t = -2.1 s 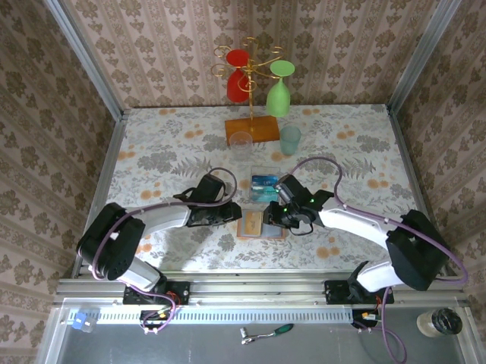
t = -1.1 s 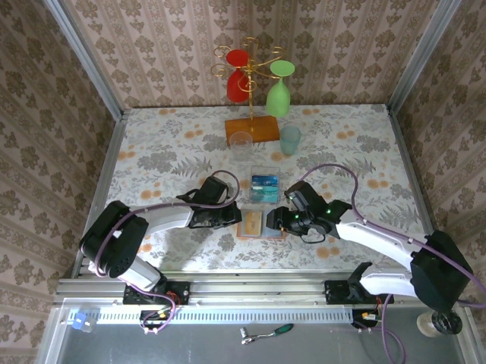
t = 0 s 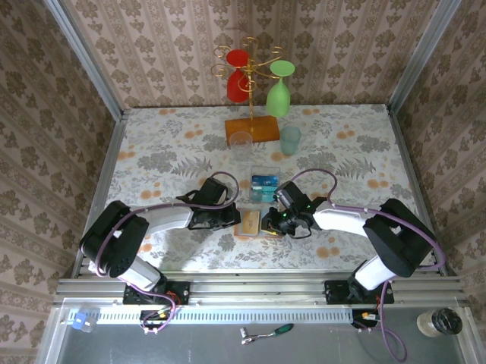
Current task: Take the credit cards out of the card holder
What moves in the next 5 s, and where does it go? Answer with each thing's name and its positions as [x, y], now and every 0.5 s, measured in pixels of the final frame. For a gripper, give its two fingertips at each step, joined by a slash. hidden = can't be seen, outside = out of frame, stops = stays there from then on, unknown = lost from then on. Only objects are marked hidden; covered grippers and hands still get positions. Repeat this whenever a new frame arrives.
robot's right gripper: [262, 228]/[265, 230] [258, 228]/[262, 229] [259, 228]/[261, 229] [268, 225]/[273, 227] [282, 230]/[287, 231] [271, 217]/[276, 219] [257, 220]/[262, 222] [254, 220]/[258, 221] stops

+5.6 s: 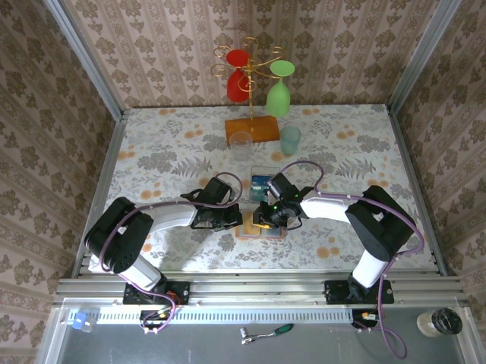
gold credit card: [252, 223] [254, 222] [255, 222] [255, 222] [256, 222] [257, 222] [259, 222] [261, 220] [268, 212] [273, 200] [272, 182]
robot's left gripper: [241, 223]/[241, 223] [241, 223]/[241, 223] [241, 222]/[241, 222] [246, 220]/[246, 220] [246, 222]/[247, 222] [246, 222]/[246, 222] [246, 222]/[246, 222] [247, 222]/[247, 222] [244, 223]/[245, 222] [238, 212]/[240, 212] [235, 213]/[237, 213]
robot's right gripper: [254, 223]/[259, 224] [256, 222]/[261, 223] [257, 219]/[261, 220] [260, 219]/[266, 220] [259, 218]/[265, 220] [259, 219]/[264, 221] [259, 219]/[261, 220] [265, 219]/[267, 220] [273, 214]/[274, 214] [277, 197]/[277, 197] [274, 180]/[274, 180]

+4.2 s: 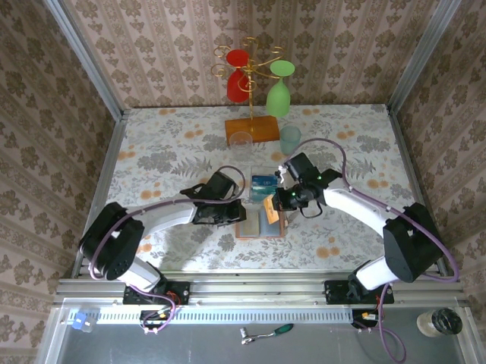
gold credit card: [271, 209] [274, 193] [270, 174] [268, 170] [267, 168] hidden hidden hidden [265, 166] stops
robot's left gripper: [243, 218]/[245, 217] [237, 211]/[239, 211] [233, 214]/[235, 213] [227, 216]/[230, 215] stops
robot's right gripper: [274, 206]/[274, 206] [276, 190]/[276, 190] [271, 169]/[271, 169] [269, 163]/[269, 163] [268, 167]/[268, 167] [269, 163]/[270, 159] [266, 174]/[271, 159] [265, 174]/[271, 153] [265, 164]/[272, 144] [265, 156]/[273, 136] [266, 151]/[274, 131]

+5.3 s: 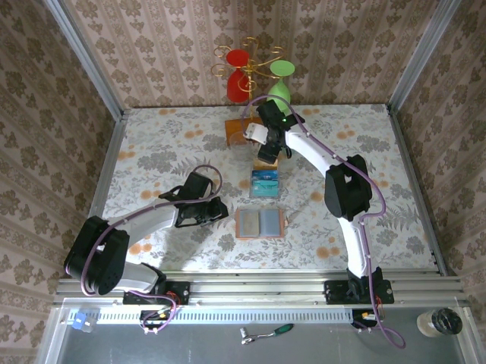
robot's left gripper: [225, 215]/[227, 214] [225, 215]/[227, 214] [234, 217]/[236, 216] [238, 219]/[240, 218] [236, 222]/[238, 222] [236, 223]/[238, 222] [236, 223]/[238, 223] [235, 224]/[237, 224] [234, 225]/[236, 225] [243, 223]/[243, 223] [237, 224]/[237, 224]
robot's right gripper: [267, 155]/[275, 136] [268, 160]/[275, 141] [265, 172]/[275, 155] [259, 194]/[264, 191] [257, 208]/[257, 208] [253, 216]/[253, 216] [253, 221]/[255, 222] stops

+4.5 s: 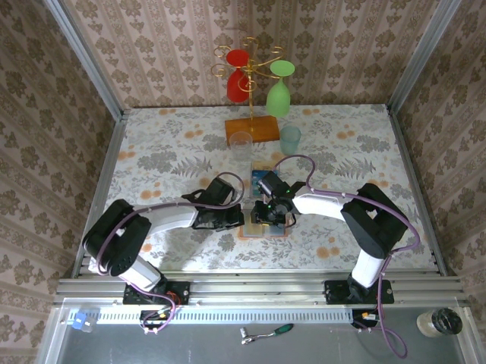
brown card holder with clear sleeves: [264, 224] [256, 225] [253, 225] [252, 225] [252, 225] [252, 226] [252, 226] [253, 225] stops
robot's left gripper: [243, 222]/[243, 222] [237, 224]/[237, 224] [230, 225]/[230, 225] [229, 225]/[230, 225] [229, 225]/[230, 225] [229, 225]/[229, 225] [228, 225]/[228, 225] [232, 218]/[236, 216] [238, 218]/[244, 215] [241, 219]/[246, 216] [244, 218]/[248, 216]
robot's right gripper: [254, 221]/[260, 222] [253, 222]/[259, 223] [252, 223]/[258, 224] [245, 219]/[249, 220] [242, 220]/[246, 221] [246, 222]/[250, 223] [249, 223]/[253, 223] [250, 222]/[254, 223] [252, 222]/[256, 223] [251, 222]/[255, 223] [253, 212]/[257, 214]

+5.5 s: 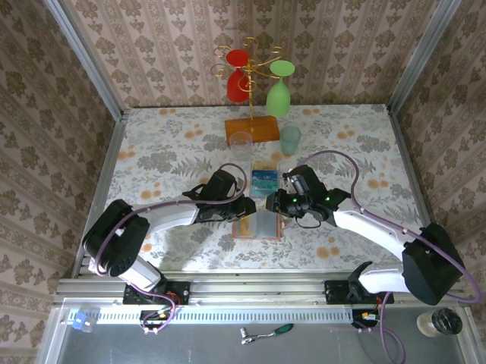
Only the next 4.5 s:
robot's left gripper: [252, 212]/[256, 210] [264, 215]/[267, 214] [267, 217]/[273, 215] [264, 205]/[271, 202] [241, 211]/[246, 209] [237, 220]/[238, 220] stops
robot's right gripper: [266, 205]/[271, 207] [271, 205]/[276, 207] [273, 205]/[278, 207] [273, 206]/[278, 208] [268, 211]/[273, 213] [257, 218]/[262, 220] [252, 218]/[257, 220] stops

